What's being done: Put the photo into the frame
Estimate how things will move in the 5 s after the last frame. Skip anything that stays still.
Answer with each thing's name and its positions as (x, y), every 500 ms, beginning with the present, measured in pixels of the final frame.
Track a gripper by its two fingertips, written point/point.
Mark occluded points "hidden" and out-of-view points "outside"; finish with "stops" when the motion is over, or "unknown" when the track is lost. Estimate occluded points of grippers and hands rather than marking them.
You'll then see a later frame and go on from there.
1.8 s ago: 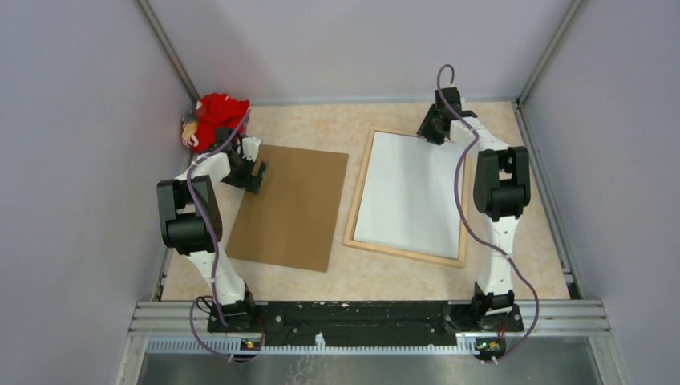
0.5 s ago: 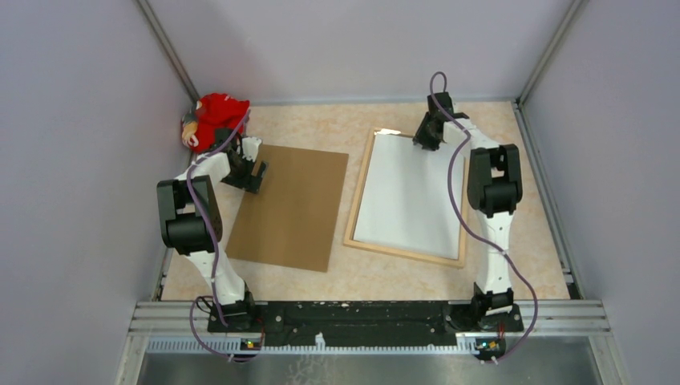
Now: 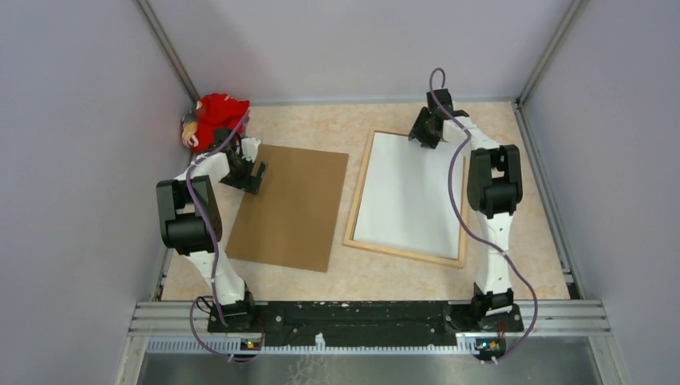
robot's left gripper: (232, 184)/(256, 192) (223, 181)/(247, 188) (233, 180)/(256, 187) (298, 167)/(316, 185) (308, 169)/(324, 188) (321, 193)/(333, 215) (329, 215)/(337, 238) (333, 209)/(342, 233) (330, 205)/(341, 229) (319, 183)/(334, 204) (319, 188)/(334, 209)
robot's right gripper: (410, 140)/(420, 145) (391, 135)/(405, 141) (404, 133)/(415, 138) (407, 134)/(417, 139) (407, 135)/(418, 140) (410, 126)/(425, 133) (411, 122)/(426, 128) (412, 133)/(425, 138) (417, 138)/(433, 144) (457, 156)/(470, 165) (460, 155)/(473, 163)

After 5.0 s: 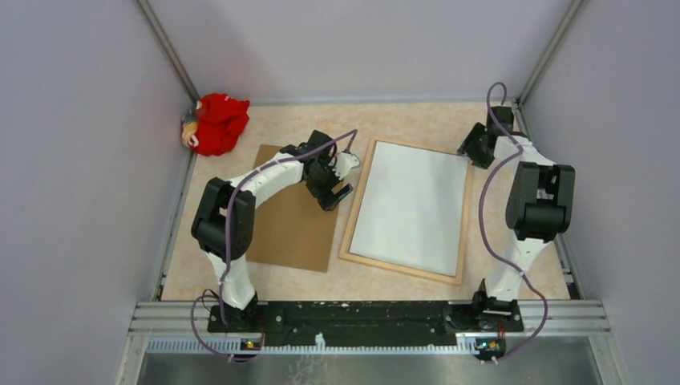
wooden picture frame: (411, 206) (411, 206) (412, 205) (416, 203) (409, 197) (402, 194) (400, 199) (399, 204) stops
white photo sheet: (411, 206) (411, 206) (412, 205) (416, 202) (409, 196) (402, 194) (400, 199) (399, 204) stops
brown backing board: (290, 206) (290, 206) (290, 206) (290, 206) (276, 200) (264, 194) stops
robot's left gripper: (319, 188)/(334, 209) (327, 185)/(341, 204) (337, 220)/(338, 247) (346, 228)/(345, 258) (323, 191)/(331, 217) (300, 155)/(314, 176) (300, 153)/(317, 173) (302, 159)/(320, 179) stops
robot's right gripper: (460, 155)/(473, 163) (459, 151)/(472, 161) (468, 132)/(485, 144) (462, 133)/(478, 144) (459, 147)/(471, 155) (461, 182)/(471, 191) (454, 196)/(469, 210) (454, 208)/(474, 219) (453, 203)/(473, 214) (450, 204)/(468, 212) (440, 202)/(455, 211)

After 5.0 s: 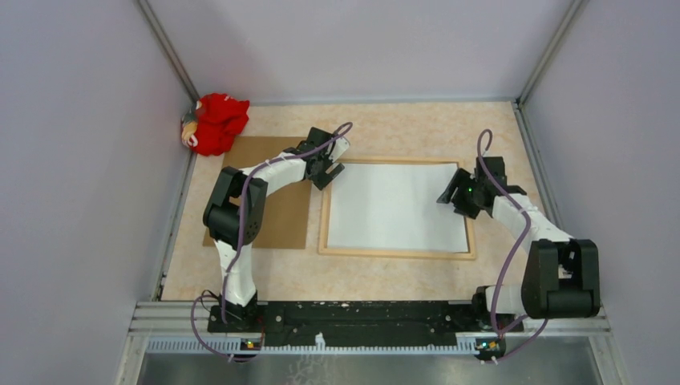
robot's left gripper: (303, 163)/(321, 181) (303, 163)/(322, 182) (303, 163)/(322, 182) (303, 164)/(322, 182) (302, 163)/(321, 182) (304, 164)/(322, 182) (304, 164)/(322, 182) (305, 167)/(323, 186) (323, 136)/(340, 155) (343, 154)/(355, 168) (331, 174)/(340, 187)
robot's right gripper: (439, 201)/(455, 210) (442, 199)/(458, 209) (454, 207)/(472, 217) (451, 204)/(469, 214) (446, 202)/(463, 211) (434, 196)/(451, 207) (451, 182)/(471, 193) (457, 221)/(480, 238) (443, 238)/(466, 261) (426, 252)/(447, 275) (439, 198)/(459, 219)

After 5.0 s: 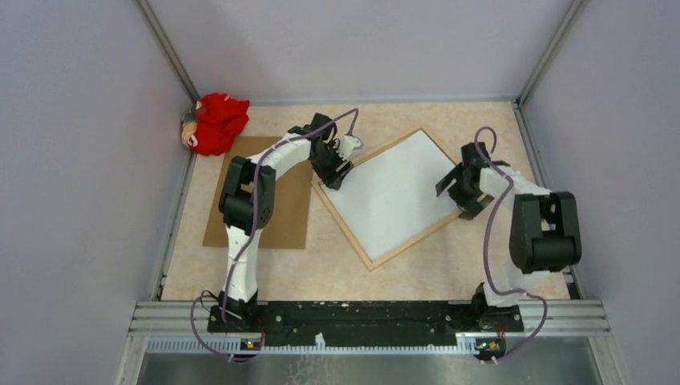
wooden picture frame: (397, 194) (398, 191) (398, 191) (395, 188) (391, 166) (385, 160) (392, 176) (400, 192) (407, 204) (414, 209) (425, 209)
white photo sheet: (397, 194) (398, 191) (398, 191) (396, 189) (393, 175) (392, 181) (388, 192) (384, 203) (381, 210) stops
robot's left gripper: (330, 176)/(340, 190) (336, 178)/(349, 191) (345, 171)/(350, 175) (347, 176)/(347, 176) (340, 160)/(356, 173) (331, 150)/(348, 167) (333, 157)/(341, 164) (357, 156)/(363, 160) (369, 165)/(375, 167) (377, 178)/(383, 181) (376, 179)/(385, 183)
robot's right gripper: (439, 196)/(459, 216) (437, 195)/(458, 213) (431, 207)/(446, 220) (442, 216)/(445, 219) (446, 186)/(448, 187) (444, 178)/(445, 178) (443, 187)/(446, 189) (434, 190)/(457, 202) (431, 182)/(453, 197) (396, 141)/(416, 157) (399, 149)/(403, 153)

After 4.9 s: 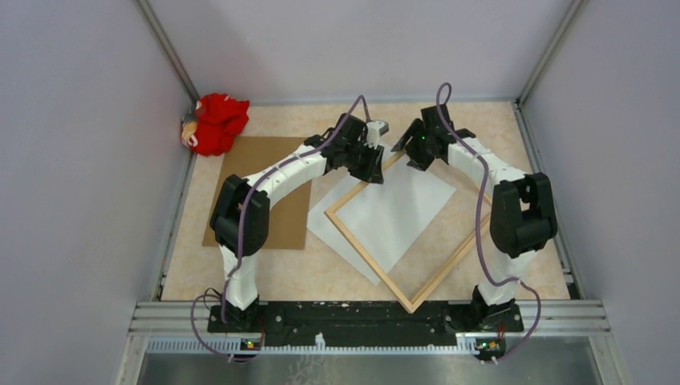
wooden picture frame: (419, 213) (443, 202) (473, 211) (480, 214) stops
white photo sheet: (381, 210) (381, 210) (381, 210) (381, 210) (380, 210) (378, 210) (378, 210) (378, 209) (374, 202) (367, 196) (359, 190)
brown backing board: (262, 191) (262, 191) (262, 191) (262, 191) (247, 190) (236, 189) stops
robot's left gripper: (377, 178)/(382, 181) (357, 168)/(376, 175) (327, 175)/(345, 186) (318, 170)/(336, 182) (290, 163)/(310, 171) (294, 163)/(314, 170) (313, 167)/(332, 176) (310, 167)/(328, 177) (308, 170)/(322, 177) (304, 176)/(317, 183) (302, 184)/(314, 191)
robot's right gripper: (394, 151)/(408, 163) (406, 143)/(411, 145) (422, 169)/(427, 170) (424, 172)/(438, 174) (395, 163)/(411, 163) (398, 200)/(420, 205) (393, 219)/(416, 224) (394, 238)/(417, 243) (388, 232)/(411, 235) (378, 225)/(401, 226) (369, 218)/(392, 217)

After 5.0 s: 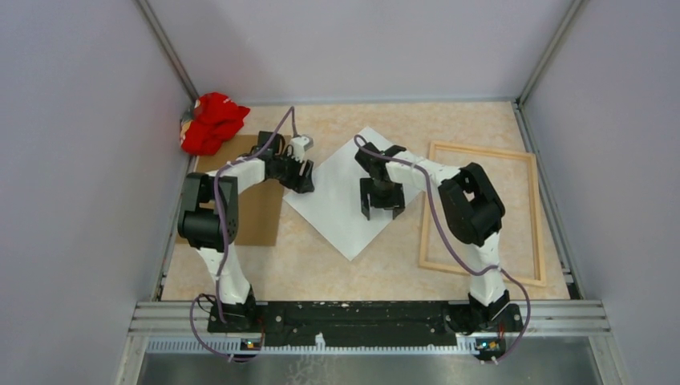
white photo sheet: (359, 190) (349, 183) (350, 189) (323, 181) (298, 179) (286, 184) (286, 184) (268, 187) (244, 190) stops
robot's left gripper: (302, 183)/(314, 191) (301, 199)/(311, 205) (304, 212)/(315, 216) (299, 187)/(312, 194) (228, 168)/(252, 176) (263, 166)/(284, 177) (270, 177)/(289, 188) (233, 182)/(254, 190) (200, 192)/(224, 198) (290, 167)/(308, 185) (287, 194)/(303, 210)
robot's right gripper: (369, 218)/(392, 217) (364, 190)/(385, 192) (366, 187)/(386, 191) (345, 186)/(365, 190) (301, 186)/(320, 188) (323, 188)/(342, 191) (345, 205)/(360, 208) (357, 202)/(368, 203) (372, 199)/(385, 199) (375, 199)/(393, 200) (353, 190)/(358, 190)

